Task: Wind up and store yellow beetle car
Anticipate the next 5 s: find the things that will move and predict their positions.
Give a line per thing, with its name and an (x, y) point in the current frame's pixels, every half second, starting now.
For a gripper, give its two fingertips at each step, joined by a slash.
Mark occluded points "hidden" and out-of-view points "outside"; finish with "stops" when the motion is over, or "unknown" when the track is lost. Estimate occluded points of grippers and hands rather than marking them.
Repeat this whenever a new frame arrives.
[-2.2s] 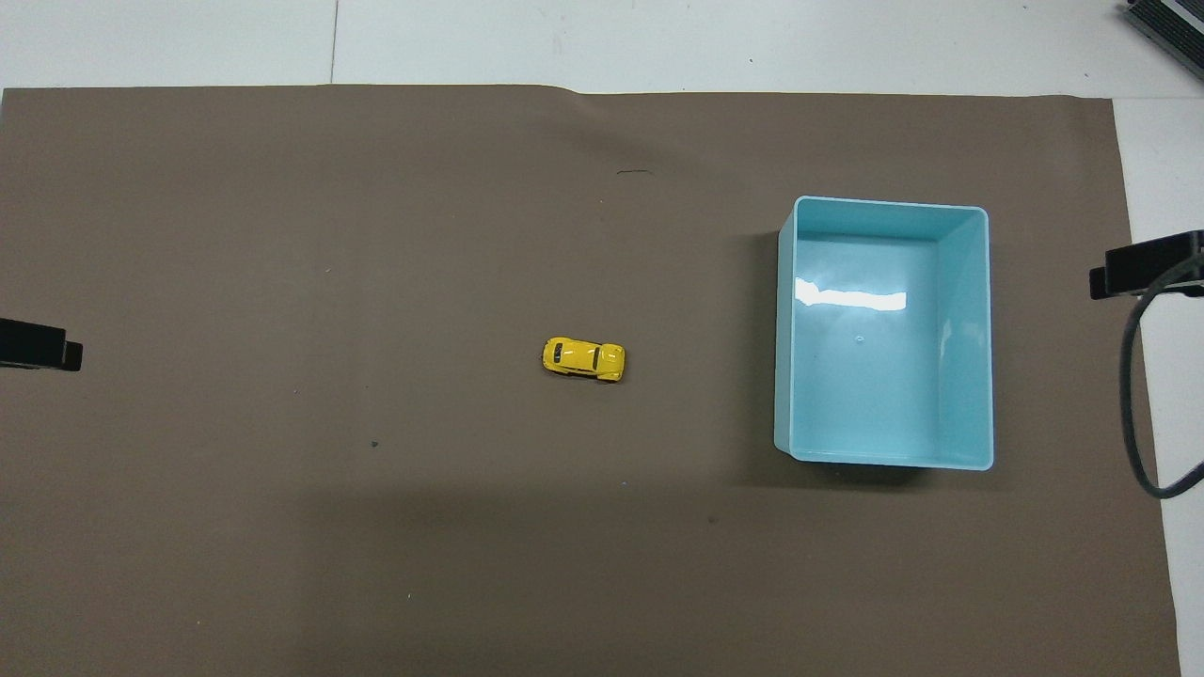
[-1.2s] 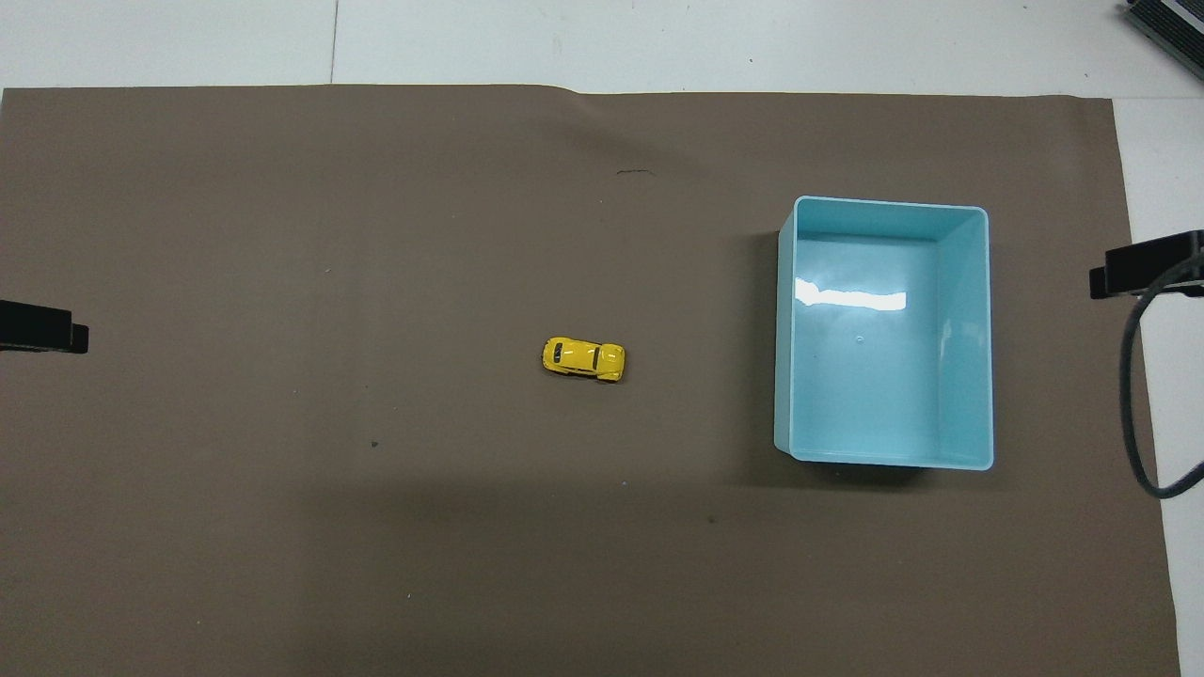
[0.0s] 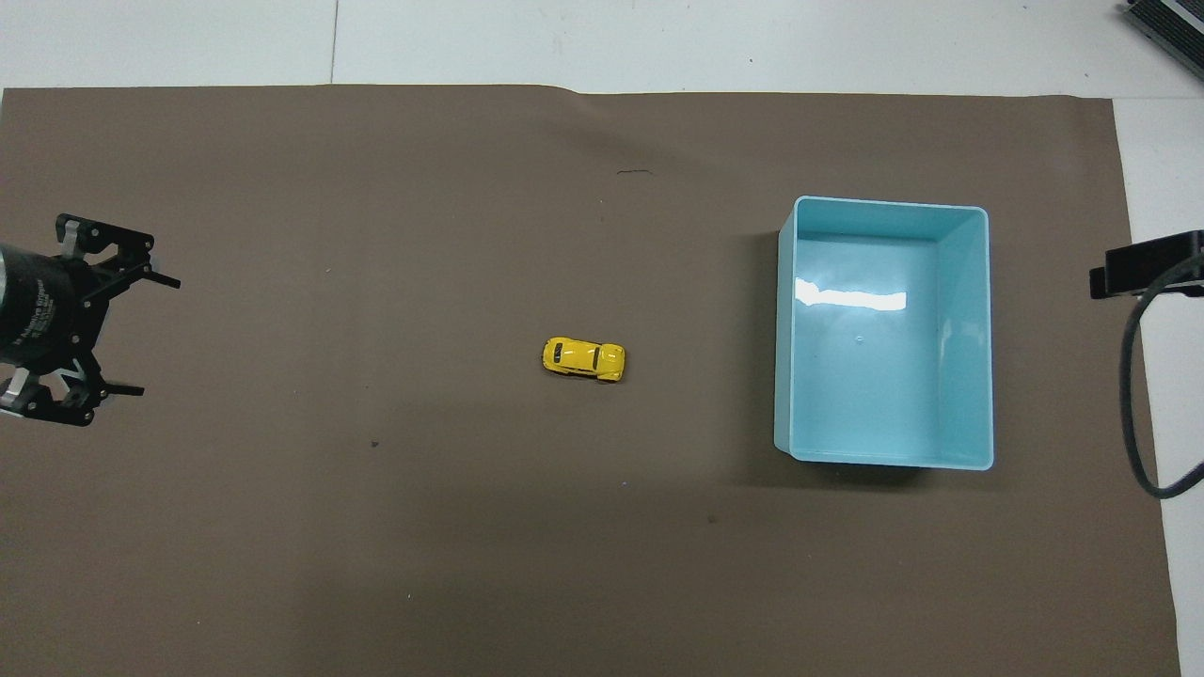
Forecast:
yellow beetle toy car: (583, 359) (583, 359) (583, 359) (583, 359) (583, 359) (583, 359) (583, 357) (581, 354) (563, 351) (523, 347) (513, 346)
robot's left gripper: (160, 283)/(126, 382) (262, 286)/(243, 381) (389, 277)/(387, 363) (493, 307)/(499, 382) (556, 329)/(556, 395) (570, 321)/(570, 386) (572, 330)/(572, 374) (568, 335)/(571, 365) (552, 333)/(556, 362) (502, 329)/(506, 358) (492, 327)/(496, 357)

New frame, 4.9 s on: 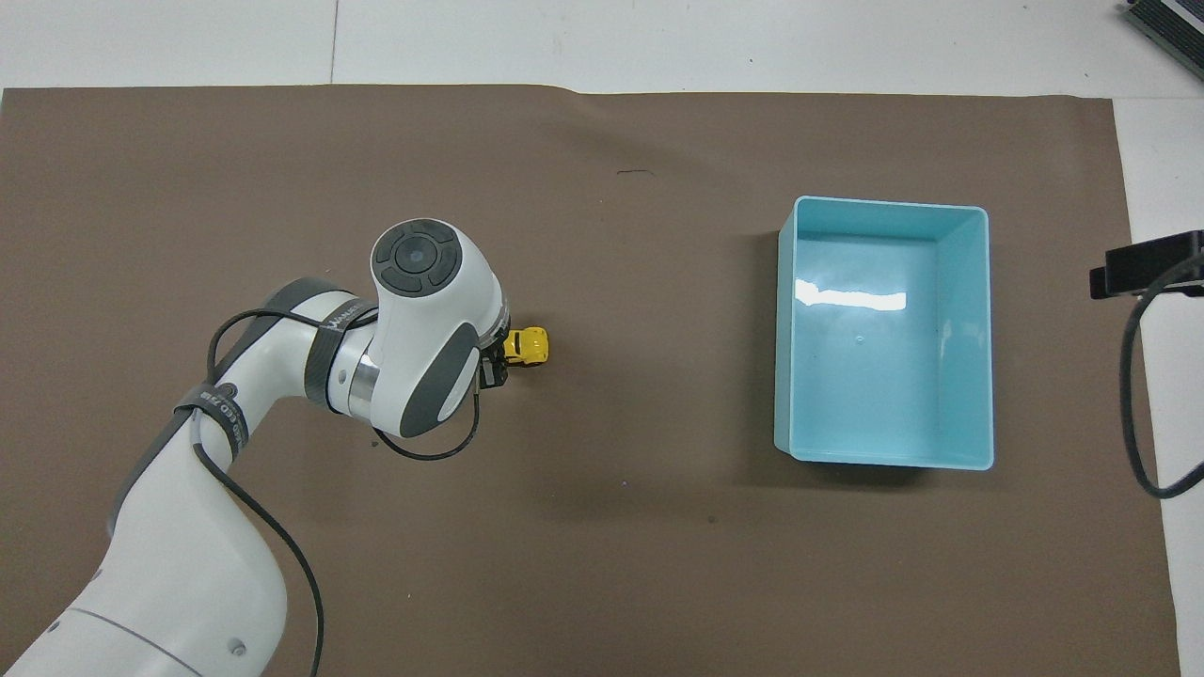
yellow beetle toy car: (508, 346) (526, 346) (629, 345) (728, 340) stops
robot's left gripper: (492, 327)/(496, 357) (476, 315)/(483, 361) (457, 293)/(468, 356) (452, 287)/(464, 351) (414, 262)/(423, 333) (306, 264)/(309, 346) (245, 274)/(241, 363) (233, 273)/(182, 355) (207, 291)/(121, 340) (139, 333)/(36, 352) (90, 339)/outside
robot's right gripper: outside/(1104, 283) outside/(1104, 283) outside/(1104, 283) outside/(1104, 283) outside/(1104, 283) outside/(1112, 292) (1198, 292)/(1083, 331) (1107, 274)/(1031, 365) (962, 245)/(932, 346) (845, 239)/(842, 330) (800, 252)/(804, 335)

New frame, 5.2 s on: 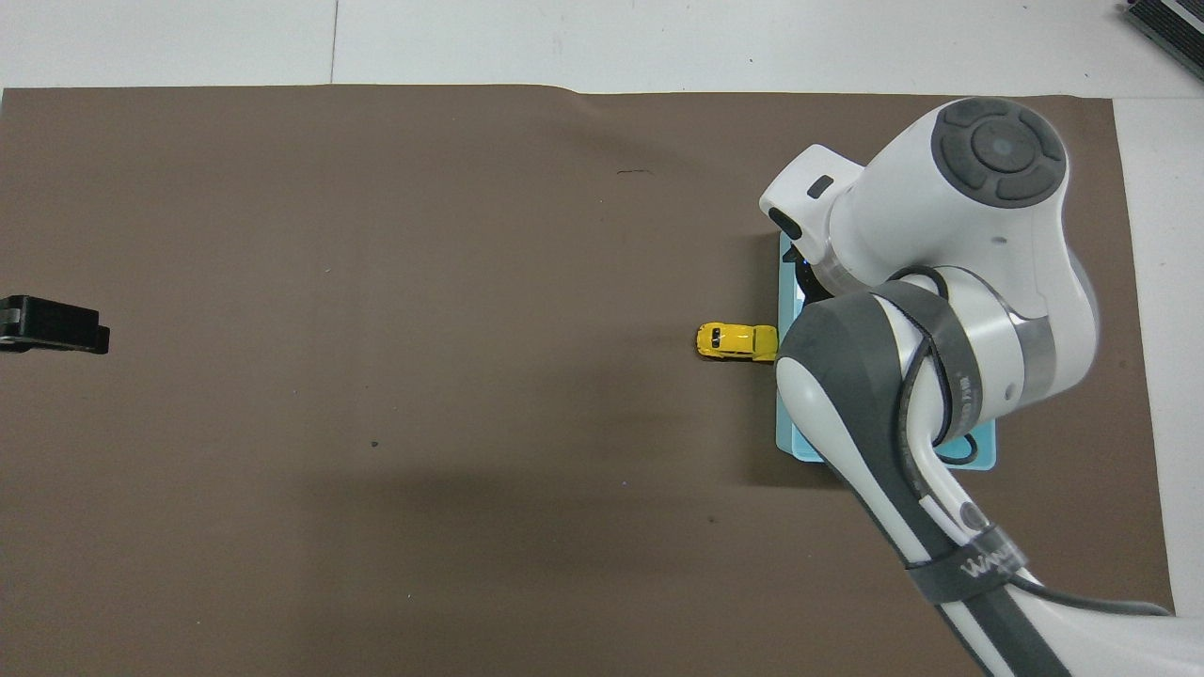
yellow beetle toy car: (737, 340) (737, 340) (737, 340) (737, 340) (737, 340) (735, 338) (727, 334) (738, 317) (781, 305) (834, 312) (871, 334)
robot's left gripper: (91, 339)/outside (95, 339)/outside (87, 311)/outside (95, 300)/outside stops
robot's right gripper: (793, 261)/(800, 341) (775, 278)/(782, 352) (755, 288)/(760, 356) (739, 290)/(745, 355) (731, 302)/(736, 356) (732, 316)/(735, 347) (712, 320)/(712, 352) (736, 294)/(735, 329) (769, 285)/(767, 322) (842, 284)/(840, 319) (866, 313)/(865, 347)

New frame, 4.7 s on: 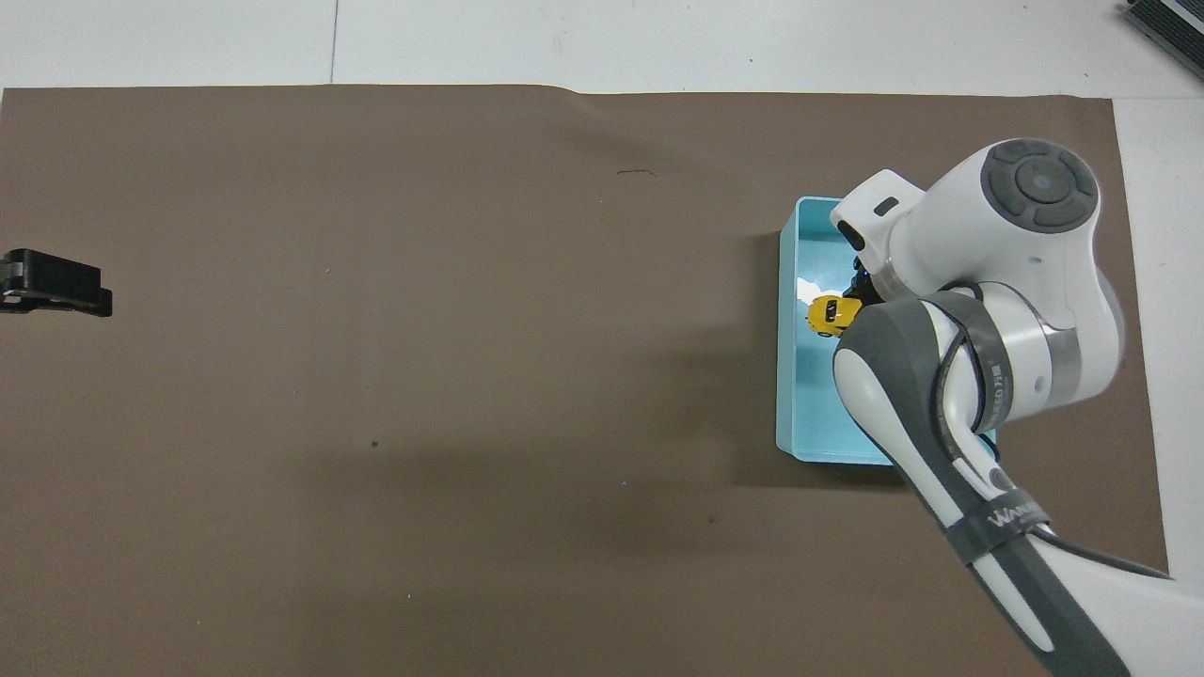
yellow beetle toy car: (856, 320) (879, 342) (883, 355) (879, 359) stops
robot's right gripper: (852, 299)/(851, 334) (880, 321)/(880, 356) (877, 336)/(877, 368) (876, 339)/(876, 371) (873, 340)/(872, 372) (871, 342)/(870, 373) (872, 331)/(871, 385) (878, 313)/(878, 380) (896, 268)/(895, 341) (908, 245)/(901, 320) (952, 208)/(937, 288)

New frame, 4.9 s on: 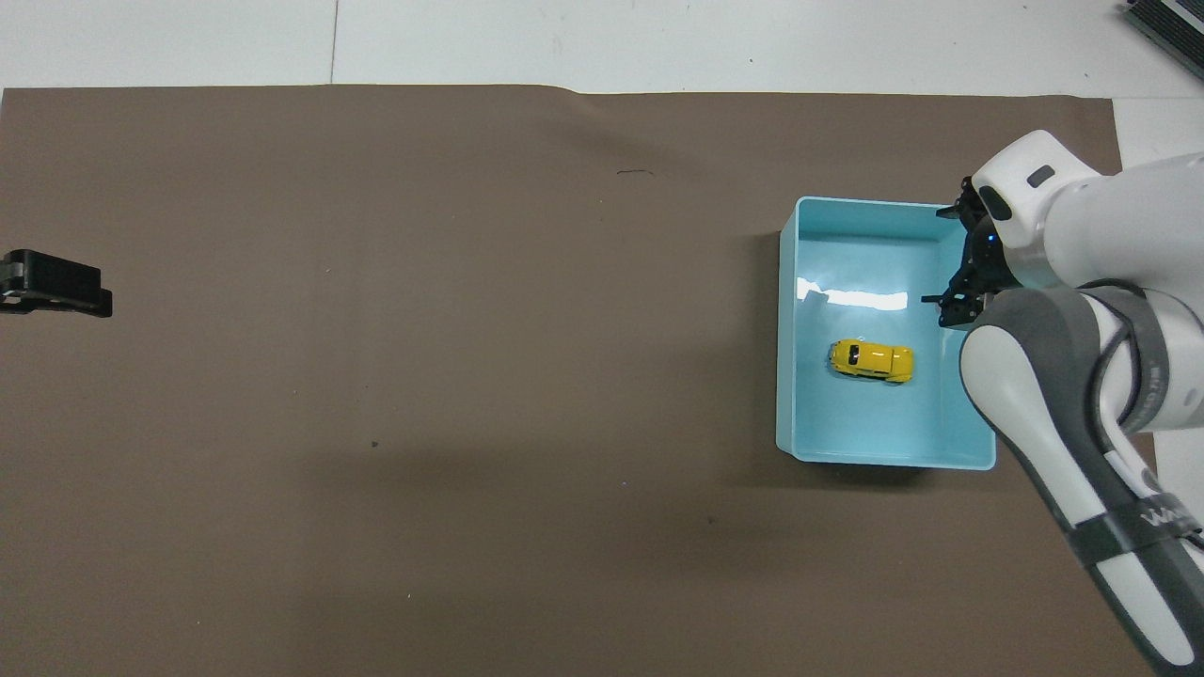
robot's right gripper: (945, 215)/(932, 294) (984, 194)/(966, 281) (1030, 171)/(1004, 263) (1066, 169)/(1034, 265) (1114, 206)/(1041, 277) (1128, 262)/(1033, 299) (1158, 288)/(1057, 306) (1149, 299)/(1045, 303) (1149, 304)/(1045, 304) (1156, 300)/(1050, 300) (1165, 300)/(1059, 299)

